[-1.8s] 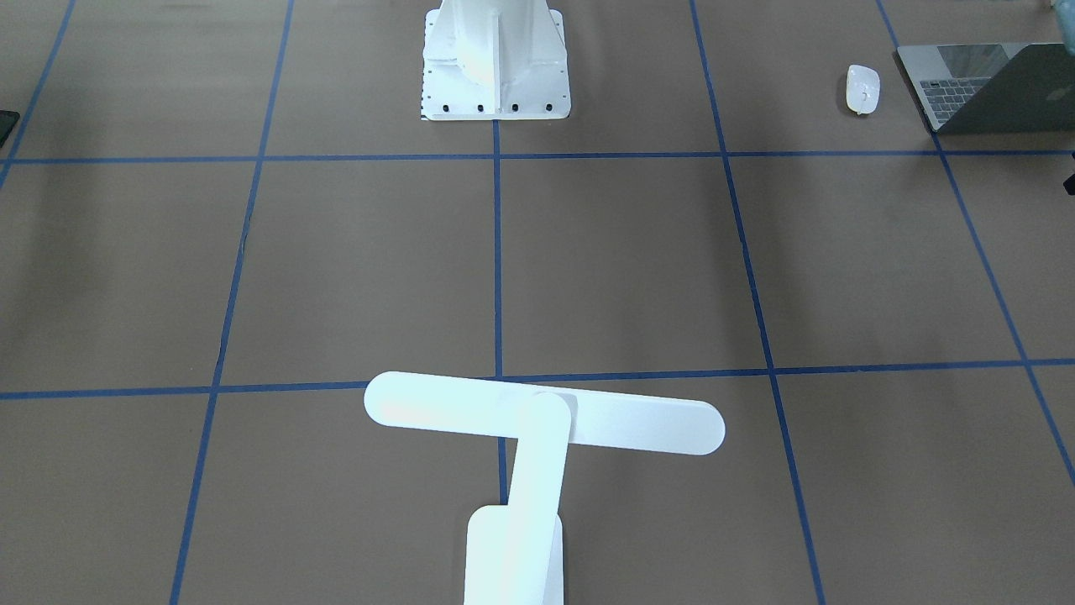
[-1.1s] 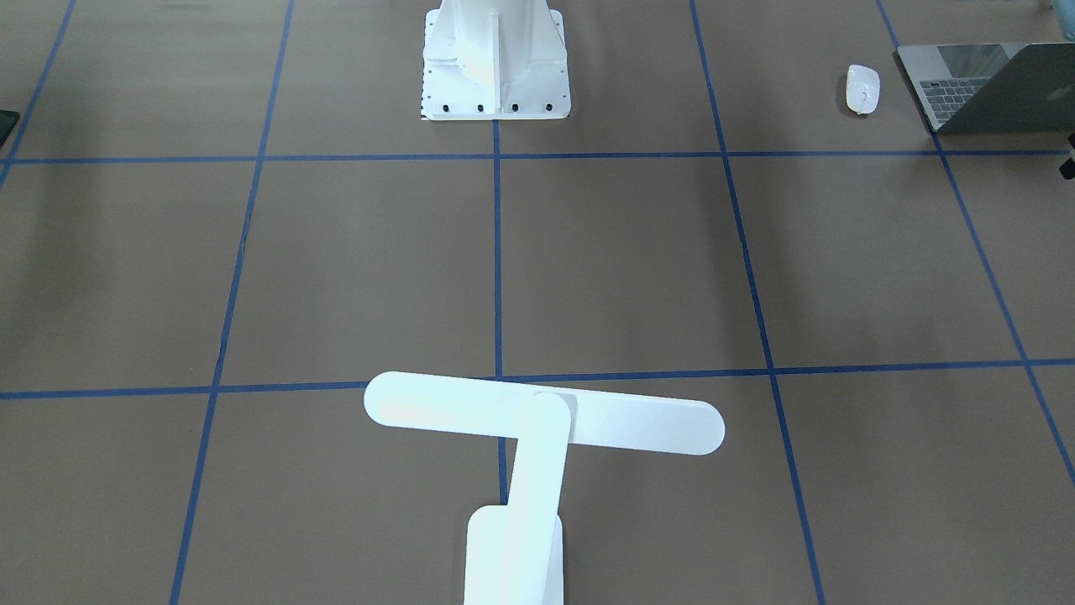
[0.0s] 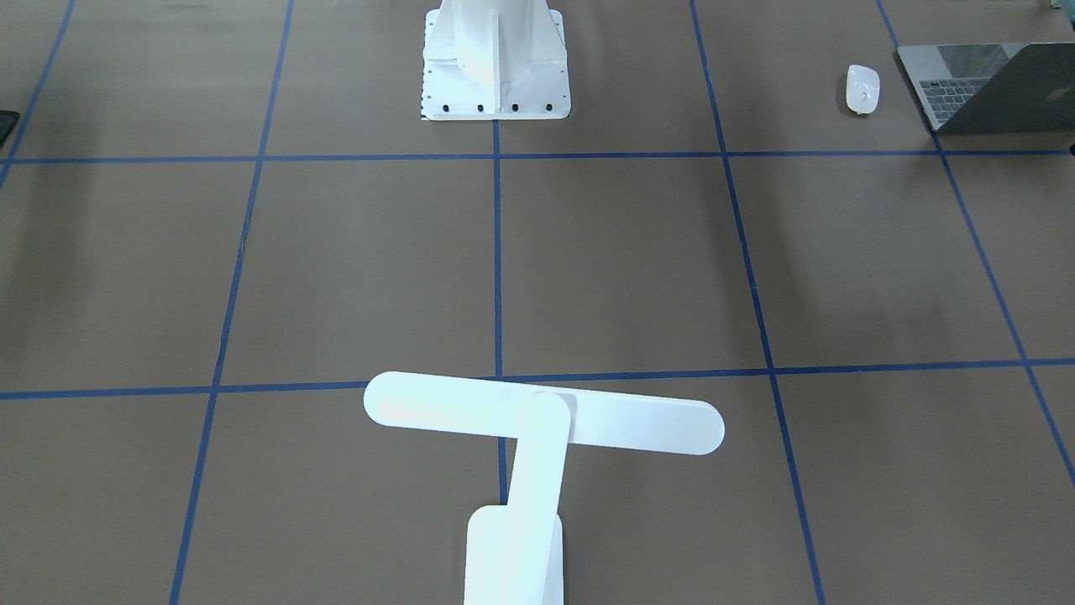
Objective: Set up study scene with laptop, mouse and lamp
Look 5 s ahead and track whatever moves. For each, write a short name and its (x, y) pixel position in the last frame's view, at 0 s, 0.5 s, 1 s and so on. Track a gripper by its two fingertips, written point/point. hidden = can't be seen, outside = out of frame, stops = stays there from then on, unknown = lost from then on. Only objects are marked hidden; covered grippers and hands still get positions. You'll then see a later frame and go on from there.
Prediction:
grey laptop: (998, 89) (998, 89) (998, 89) (998, 89) (998, 89) (998, 89) (998, 89) (1000, 90) (1004, 92) (1009, 94) (1024, 122)

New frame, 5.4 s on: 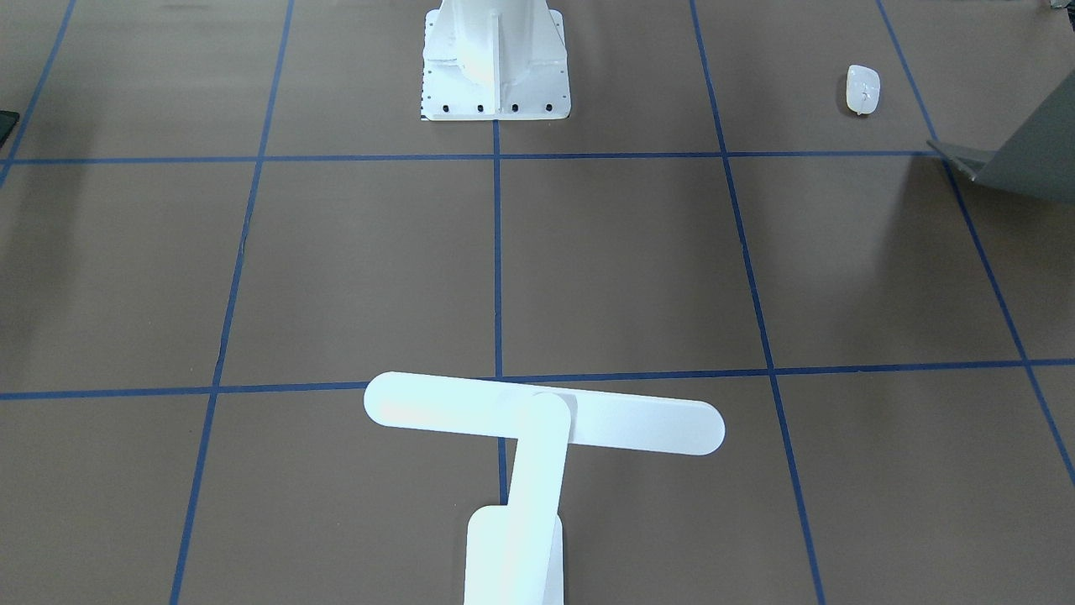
grey laptop: (1038, 150) (946, 209) (855, 268) (736, 270) (612, 261) (566, 283) (524, 306) (493, 325) (494, 329) (497, 335) (500, 341)
robot's left gripper: outside outside (924, 247)/(924, 251) (772, 232)/(772, 235) (630, 225)/(630, 228) (507, 256)/(507, 259) (483, 316)/(483, 319) (489, 354)/(489, 358) (491, 377)/(491, 380) (505, 391)/(505, 394) (502, 365)/(501, 407)

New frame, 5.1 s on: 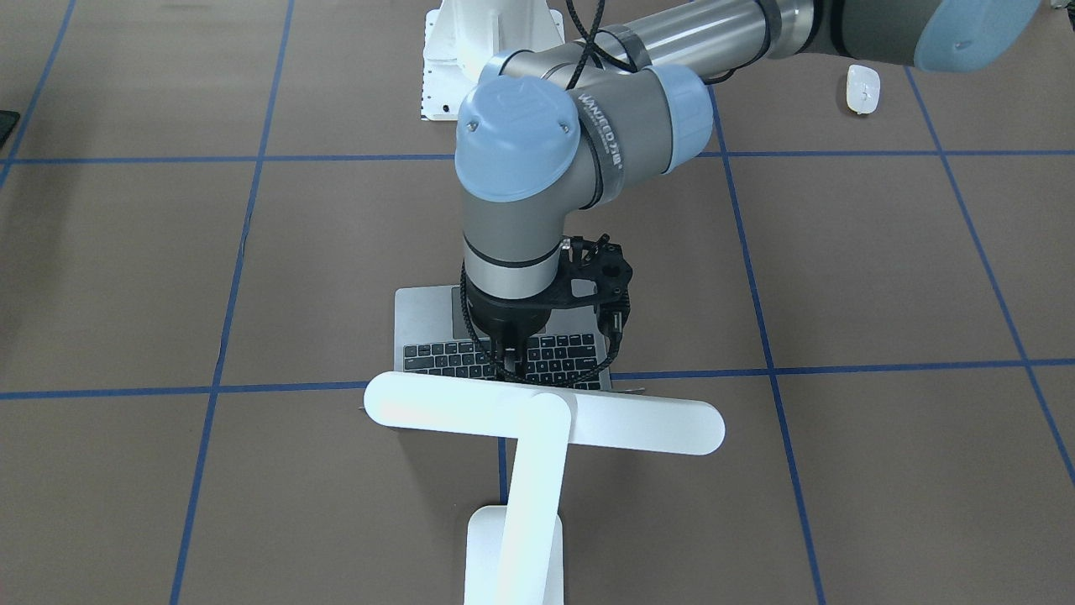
robot's left gripper: (506, 346)/(505, 407) (606, 256)/(597, 316) (747, 190)/(711, 230) (836, 173)/(778, 196) (944, 168)/(873, 167) (987, 161)/(916, 153) (988, 158)/(916, 150) (1022, 147)/(950, 143) (1030, 143)/(962, 141) stops

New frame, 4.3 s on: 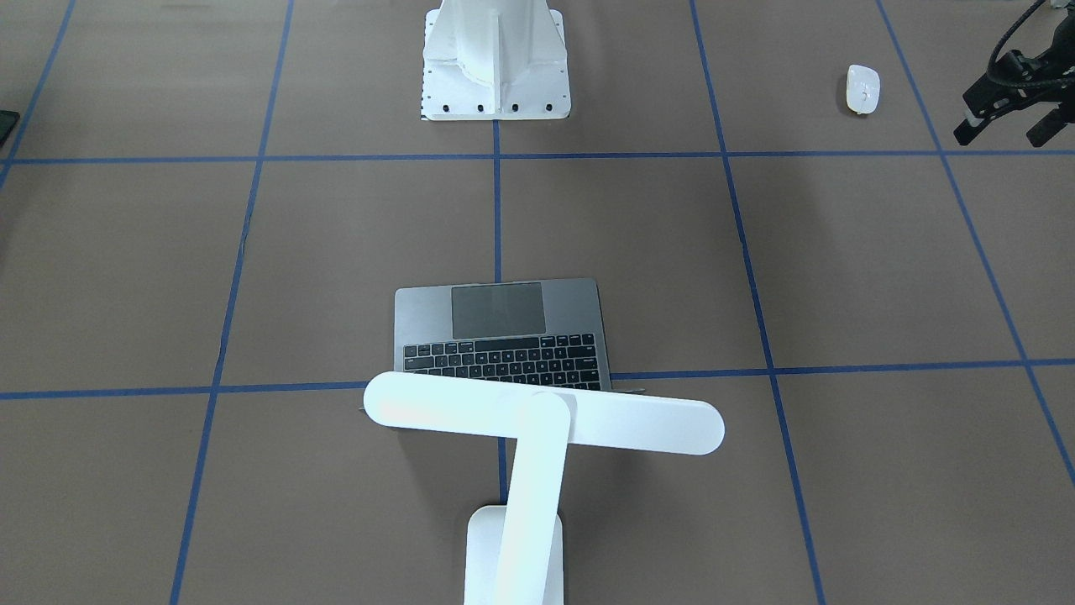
robot's left gripper: (1030, 142)/(962, 140) (1030, 140)/(962, 138) (1029, 139)/(961, 138) (1027, 138)/(960, 137) (1026, 136)/(959, 136) (1024, 133)/(957, 132) (1024, 129)/(956, 127) (1023, 124)/(955, 121) (1022, 116)/(954, 112) (1021, 112)/(953, 108) (1020, 106)/(952, 102)

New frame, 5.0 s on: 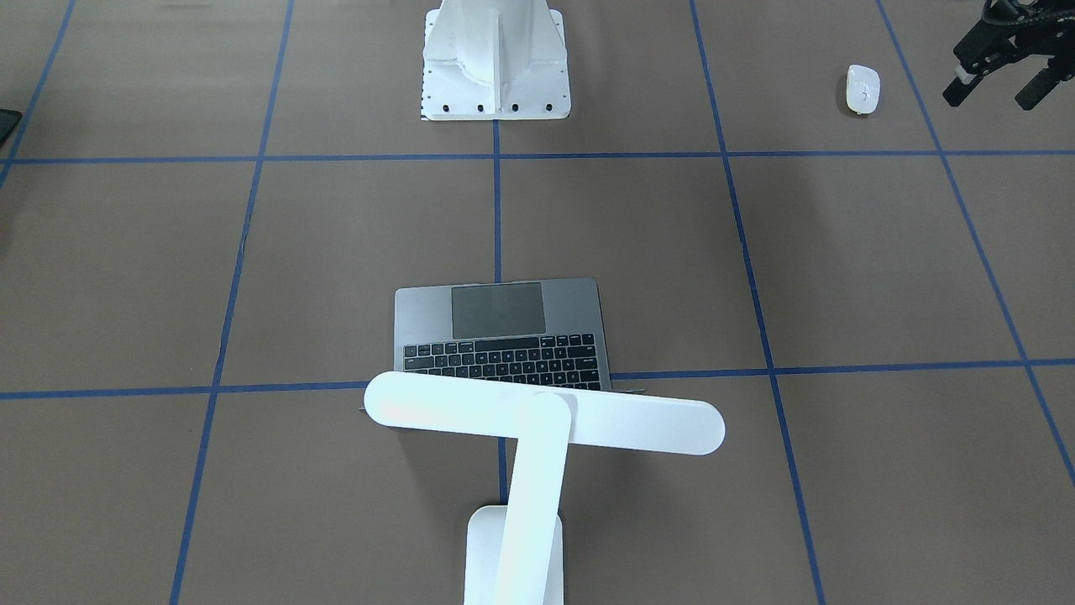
black mouse pad: (5, 126) (5, 126) (5, 127) (4, 133) (4, 139) (3, 143) hidden hidden (22, 214) (89, 279) (158, 302)
robot's left gripper: (1020, 106)/(952, 102) (1019, 103)/(951, 100) (1018, 100)/(951, 97) (1018, 100)/(950, 96) (1018, 99)/(951, 95) (1019, 100)/(951, 96) (1021, 105)/(954, 102) (1032, 112)/(966, 112) stops
robot's right gripper: outside outside outside outside outside outside outside outside outside (105, 277)/(104, 278) (201, 310)/(201, 311)

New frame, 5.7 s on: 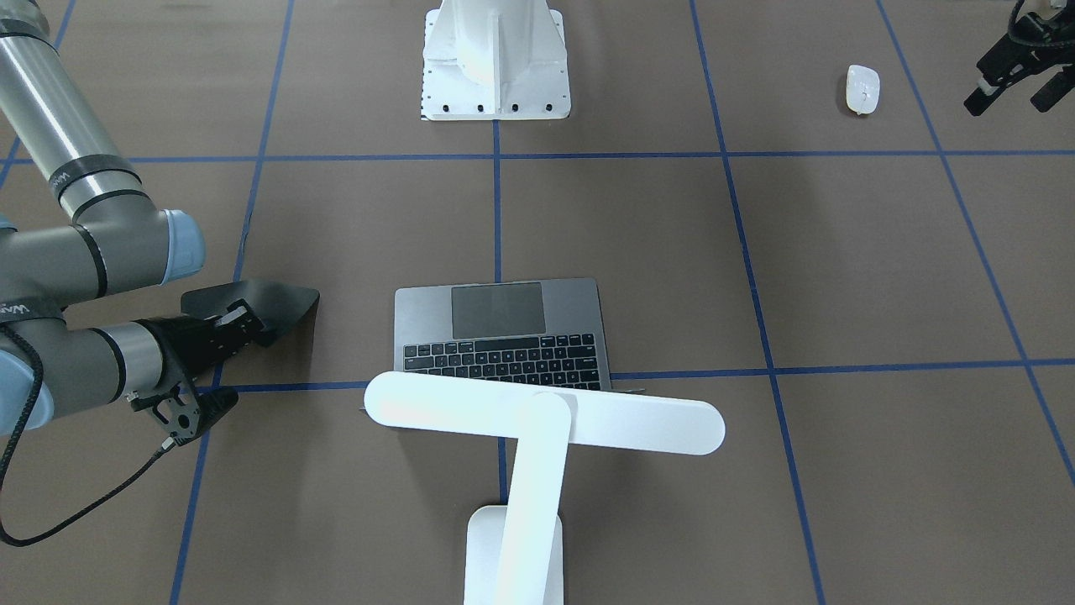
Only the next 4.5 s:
black mouse pad: (252, 314) (264, 323) (277, 332) (286, 338) stops
robot's left gripper: (1035, 107)/(973, 110) (1036, 106)/(974, 109) (1039, 102)/(976, 105) (1040, 101)/(978, 103) (1046, 98)/(983, 101) (1046, 105)/(983, 106) (1050, 108)/(983, 105) (1024, 119)/(956, 112) (975, 134)/(915, 124) (955, 145)/(899, 133)
robot's right gripper: (272, 325)/(272, 326) (292, 334)/(292, 334) (317, 333)/(301, 348) (340, 333)/(294, 371) (310, 358)/(258, 393) (241, 347)/(178, 371) (169, 319)/(99, 333) (79, 271)/(4, 280) (67, 262)/outside (70, 266)/outside

